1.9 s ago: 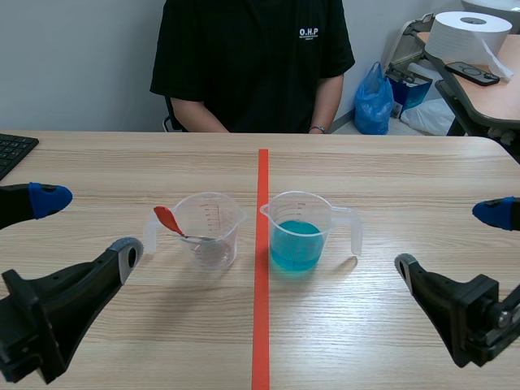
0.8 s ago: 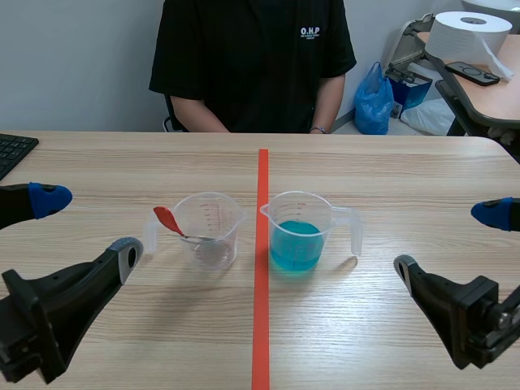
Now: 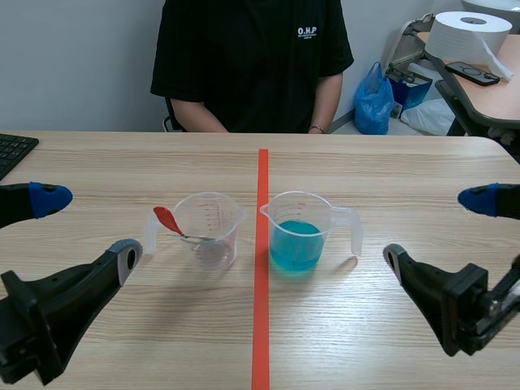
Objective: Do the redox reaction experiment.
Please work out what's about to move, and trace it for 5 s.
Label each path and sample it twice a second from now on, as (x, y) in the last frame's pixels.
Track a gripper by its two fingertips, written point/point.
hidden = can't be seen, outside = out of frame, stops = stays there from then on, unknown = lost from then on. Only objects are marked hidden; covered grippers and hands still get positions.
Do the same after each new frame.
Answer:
metal plate with red clip: (192, 236) (192, 236) (192, 236) (192, 236) (192, 236) (195, 233) (199, 229) (201, 225) (203, 196) (220, 139) (268, 120)
robot's left gripper: (63, 198)/(125, 239) (63, 198)/(125, 240) (65, 267)/(91, 290) outside outside outside stops
robot's right gripper: (391, 255)/(458, 205) (292, 247)/(352, 181) (228, 245)/(280, 178) (160, 250)/(219, 181) (160, 235)/(215, 175) (169, 215)/(197, 184) (178, 203)/(187, 193) (182, 195)/(183, 194) (178, 155)/(180, 154) (196, 82)/(197, 81) (262, 28)/(263, 26)

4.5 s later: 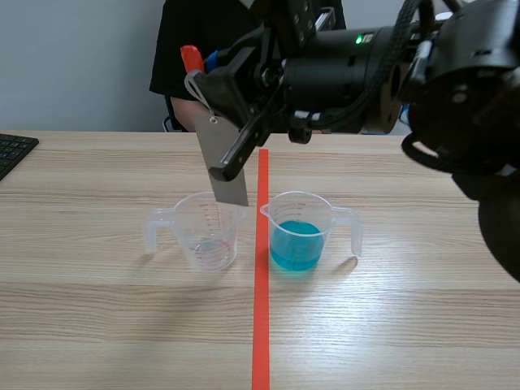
metal plate with red clip: (220, 139) (268, 120) (307, 107) (310, 112) stops
robot's left gripper: outside outside outside outside outside outside outside (65, 168)/(65, 168) (180, 152)/(180, 152) (228, 147)/(228, 147) (246, 134)/(246, 134)
robot's right gripper: (196, 82)/(197, 81) (262, 28)/(263, 26) (302, 41)/(303, 39) stops

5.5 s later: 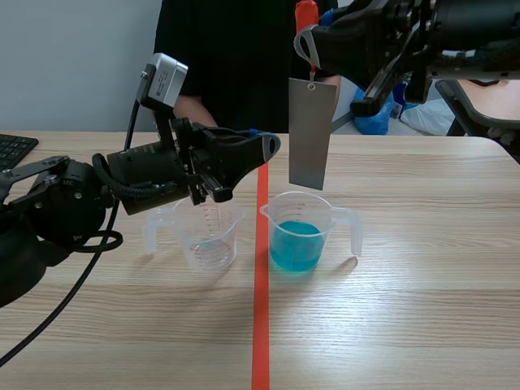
metal plate with red clip: (310, 112) (310, 112) (310, 112) (310, 112) (310, 112) (310, 112) (310, 112) (310, 113) (309, 119) (305, 140) (304, 175)
robot's left gripper: (270, 138)/(270, 138) (268, 139)/(268, 139) (268, 139)/(268, 139) (268, 139)/(268, 139) (239, 139)/(239, 139) (58, 232)/(58, 232) outside outside outside outside outside
robot's right gripper: (304, 44)/(305, 42) (304, 44)/(305, 42) (304, 44)/(305, 42) (304, 44)/(305, 42) (304, 44)/(305, 42) (304, 44)/(305, 42) (304, 44)/(305, 42) (304, 44)/(305, 42) (304, 49)/(305, 47) (304, 79)/(305, 78) (300, 118)/(301, 118)

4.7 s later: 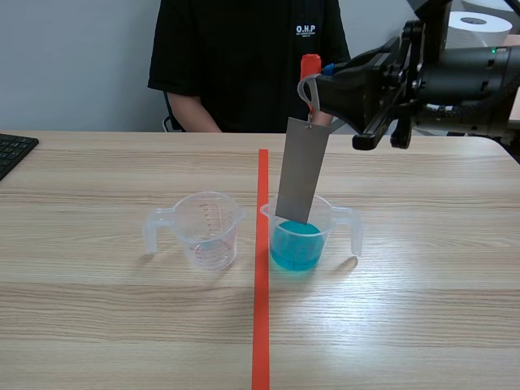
metal plate with red clip: (303, 152) (304, 190) (303, 196) (302, 202) (304, 190) (307, 178) (307, 152) (305, 114) (310, 103) (311, 98) (311, 98)
robot's right gripper: (305, 92)/(306, 91) (301, 137)/(302, 136) (298, 154)/(300, 153) (298, 154)/(300, 153) (298, 154)/(300, 153) (304, 146)/(305, 145) (301, 89)/(302, 88) (304, 30)/(305, 29) (310, 16)/(311, 15) stops

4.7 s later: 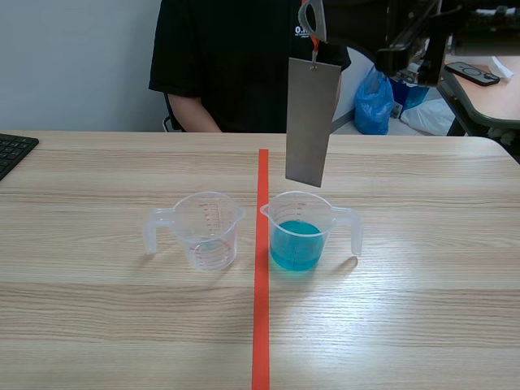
robot's left gripper: outside outside (63, 156)/(63, 156) (167, 152)/(167, 152) (222, 158)/(222, 158) (249, 144)/(249, 144) (263, 141)/(263, 141) (263, 144)/(263, 144) (263, 144)/(263, 144) (253, 147)/(253, 147) (162, 181)/(162, 181)
robot's right gripper: (309, 16)/(311, 15) (309, 15)/(311, 14) (309, 15)/(311, 14) (309, 15)/(311, 14) (309, 15)/(311, 14) (309, 15)/(311, 14) (309, 15)/(311, 14) (307, 10)/(308, 9) (307, 12)/(308, 12) (315, 7)/(316, 6) (315, 7)/(316, 6)

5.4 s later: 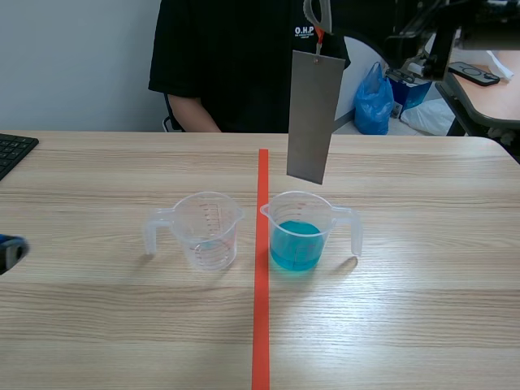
metal plate with red clip: (314, 92) (315, 112) (316, 131) (315, 155) (306, 197) (306, 197) (306, 197) (306, 197) (308, 176) (306, 125) (299, 97)
robot's left gripper: (10, 247)/(10, 247) outside outside outside stops
robot's right gripper: (315, 7)/(316, 6) (316, 9)/(317, 8) (324, 42)/(325, 42) (308, 100)/(310, 99) (301, 149)/(302, 149) (301, 150)/(302, 149) (301, 150)/(302, 149) (301, 150)/(302, 149) (301, 125)/(302, 124) (299, 51)/(300, 50) outside

